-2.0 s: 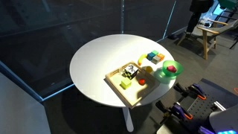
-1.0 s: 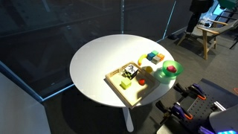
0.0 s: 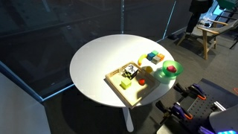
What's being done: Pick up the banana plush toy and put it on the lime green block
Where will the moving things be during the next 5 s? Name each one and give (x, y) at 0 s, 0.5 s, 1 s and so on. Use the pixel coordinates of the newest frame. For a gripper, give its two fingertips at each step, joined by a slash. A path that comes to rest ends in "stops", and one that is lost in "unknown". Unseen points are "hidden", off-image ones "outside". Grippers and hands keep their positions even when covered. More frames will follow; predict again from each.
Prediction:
gripper: (192, 29)/(188, 37) (188, 28)/(183, 36) (180, 27)/(173, 32) (174, 28)/(166, 31) (171, 32)/(161, 34) (170, 35)/(159, 36) (163, 36)/(152, 36) (157, 37)/(147, 38) (156, 38)/(146, 38) (156, 39)/(146, 40) (154, 46)/(144, 47)

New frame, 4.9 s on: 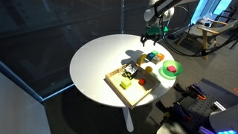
yellow banana plush toy: (142, 59) (142, 59) (142, 59) (142, 59) (142, 59) (142, 59) (142, 59) (142, 58) (143, 57) (143, 56) (143, 54)
gripper: (154, 45)/(144, 46) (150, 49)/(141, 50) (148, 53)/(139, 53) (148, 56)/(138, 56) (148, 58)/(139, 58) (148, 59)/(139, 58) (148, 59)/(139, 59) (146, 60)/(140, 60) (144, 60)/(141, 60) (145, 58)/(141, 58) (145, 54)/(141, 55)

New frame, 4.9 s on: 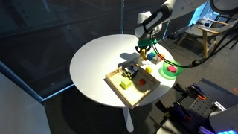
yellow banana plush toy: (144, 54) (140, 54) (137, 56) (136, 59) (134, 61) (132, 64) (131, 67) (129, 69) (127, 72) (127, 76) (128, 79)
gripper: (145, 55)/(142, 56) (142, 53)/(138, 54) (139, 56)/(135, 57) (138, 58)/(134, 60) (134, 61)/(131, 64) (133, 65)/(130, 68) (133, 65)/(130, 68) (132, 67)/(130, 70) (130, 71)/(128, 75) (128, 76)/(127, 80) (129, 79)/(127, 83)

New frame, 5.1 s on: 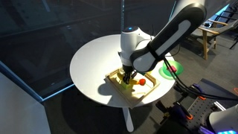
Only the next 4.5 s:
gripper: (130, 79)/(128, 83) (132, 76)/(128, 85) (132, 75)/(128, 84) (136, 72)/(130, 81) (143, 68)/(135, 76) (149, 62)/(140, 70) (151, 56)/(142, 63) (153, 53)/(143, 60) (155, 53)/(145, 60) (156, 53)/(146, 60)

